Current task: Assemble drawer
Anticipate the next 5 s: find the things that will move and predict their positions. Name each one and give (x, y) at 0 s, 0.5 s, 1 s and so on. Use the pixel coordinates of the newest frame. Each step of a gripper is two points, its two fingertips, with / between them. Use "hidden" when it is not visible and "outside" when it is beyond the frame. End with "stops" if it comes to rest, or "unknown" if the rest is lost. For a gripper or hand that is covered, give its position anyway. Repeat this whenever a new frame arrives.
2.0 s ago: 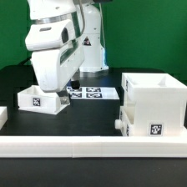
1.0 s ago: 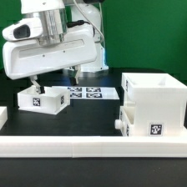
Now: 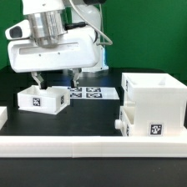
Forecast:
white drawer with knob: (44, 99) (44, 99) (44, 99) (44, 99) (44, 99) (45, 100) (47, 100) (55, 98) (58, 99) (61, 101) (68, 102)
gripper: (46, 89)/(72, 87) (48, 92)/(73, 93) (49, 94)/(73, 94) (53, 100)/(77, 101) (54, 104)/(77, 104) (64, 104)/(67, 104) (66, 103)/(68, 103) (78, 99)/(80, 99) (80, 98)/(81, 98) (76, 97)/(78, 97) (75, 98)/(76, 98)

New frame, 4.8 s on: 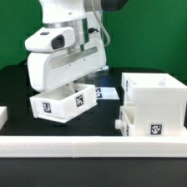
white drawer with knob: (63, 102) (76, 103) (82, 103) (84, 104) (77, 105) (70, 106) (74, 106) (83, 106) (91, 106) (97, 105) (100, 105)
gripper: (75, 98)/(77, 97) (74, 99)/(75, 98) (73, 99)/(73, 99) (76, 101)/(76, 100) (67, 102)/(67, 101) (63, 103)/(62, 102) (68, 102)/(68, 101) (75, 101)/(75, 101) (81, 101)/(81, 100) (84, 101)/(84, 100) (89, 101)/(89, 100)

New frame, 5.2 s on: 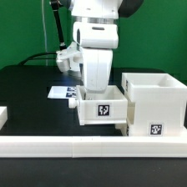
white drawer with knob: (101, 105) (105, 106) (108, 108) (109, 108) (110, 108) (113, 107) (116, 107) (118, 107) stops
gripper: (89, 101)/(89, 100) (92, 102)/(92, 101) (95, 103)/(94, 102) (95, 103)/(94, 103) (96, 104)/(95, 103) (100, 103)/(100, 103) (104, 104)/(104, 103) (106, 106)/(103, 100) (106, 91)/(100, 82) (81, 86)/(74, 77) (72, 108)/(66, 96)

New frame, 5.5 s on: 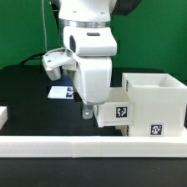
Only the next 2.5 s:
white drawer with knob: (118, 107) (124, 105) (130, 105) (135, 106) (143, 105) (147, 106)
gripper: (84, 114)/(76, 101) (96, 115)/(91, 103) (105, 116)/(100, 103) (105, 116)/(103, 103) (116, 115)/(113, 103) (116, 116)/(111, 103)

